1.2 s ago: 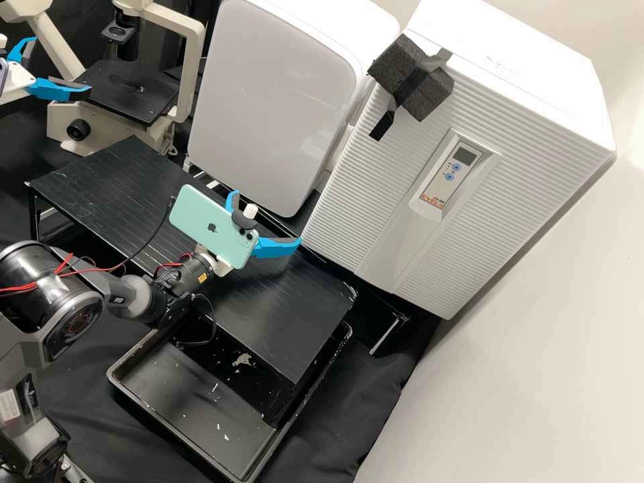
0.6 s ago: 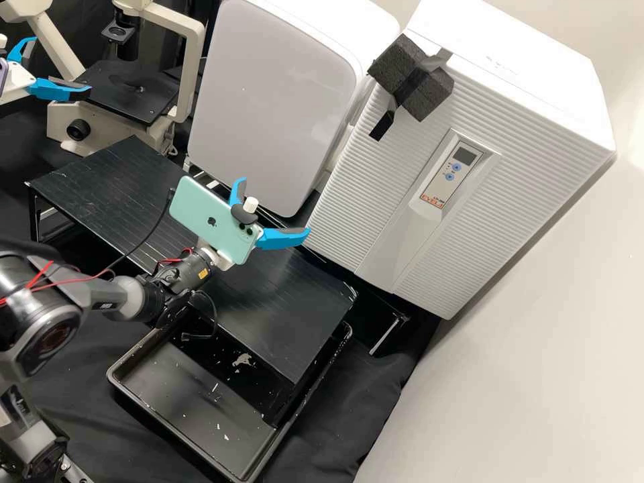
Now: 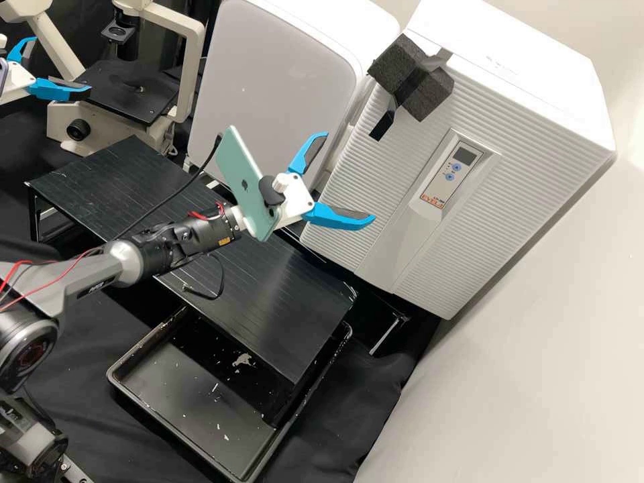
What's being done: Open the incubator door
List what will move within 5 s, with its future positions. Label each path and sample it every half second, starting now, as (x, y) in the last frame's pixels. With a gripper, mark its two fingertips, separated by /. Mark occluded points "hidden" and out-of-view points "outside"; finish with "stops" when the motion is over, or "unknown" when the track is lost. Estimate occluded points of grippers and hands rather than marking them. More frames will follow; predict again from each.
white ribbed incubator door: (441, 184) (441, 184) (441, 184) (441, 184) (441, 184) (441, 184) (441, 184) (441, 184) (441, 185) (440, 189) (442, 205)
right gripper: (327, 133)/(375, 216) (341, 124)/(387, 203) (344, 131)/(388, 209) (347, 136)/(389, 214) (348, 139)/(390, 218) (348, 138)/(389, 205) (348, 137)/(383, 191) (348, 138)/(378, 182) (347, 141)/(374, 175) (344, 149)/(369, 180) (337, 170)/(358, 201)

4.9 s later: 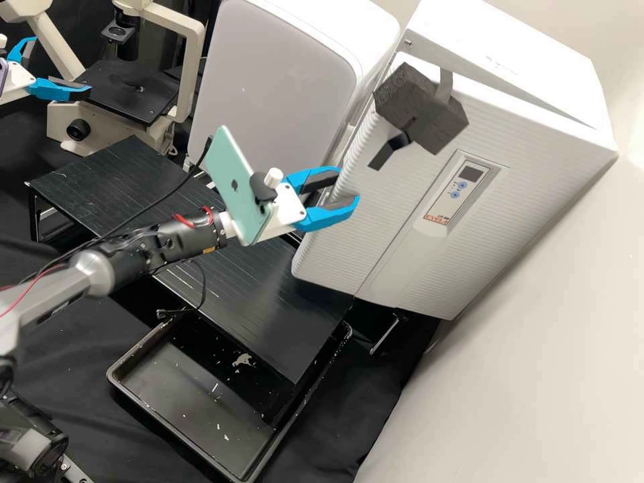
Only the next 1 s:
white ribbed incubator door: (439, 198) (455, 230) (471, 262)
right gripper: (340, 170)/(359, 197) (324, 168)/(352, 217) (307, 166)/(344, 237)

